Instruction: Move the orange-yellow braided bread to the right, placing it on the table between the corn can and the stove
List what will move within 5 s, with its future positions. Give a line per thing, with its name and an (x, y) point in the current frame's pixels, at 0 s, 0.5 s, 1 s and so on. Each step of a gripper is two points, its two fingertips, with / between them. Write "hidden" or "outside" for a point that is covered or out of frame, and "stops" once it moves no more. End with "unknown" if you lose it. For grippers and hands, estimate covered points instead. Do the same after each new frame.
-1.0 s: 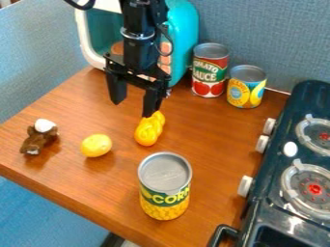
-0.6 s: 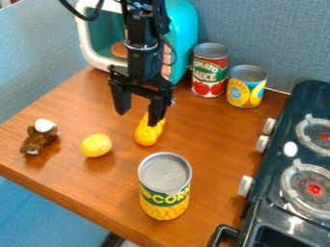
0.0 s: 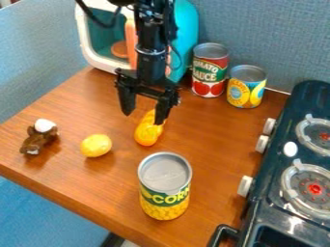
orange-yellow braided bread: (150, 128) (147, 127) (144, 126) (143, 119) (164, 116) (199, 123) (214, 135) (213, 141) (208, 141) stops
black robot gripper: (128, 114)/(158, 124) (128, 121)/(160, 130) (125, 133)/(157, 139) (126, 126)/(156, 132) (147, 122)/(176, 130) (182, 127)/(211, 138) (197, 138)/(225, 151) (194, 145)/(222, 158) (187, 146)/(218, 159) (176, 119)/(210, 128) (112, 100)/(141, 121)

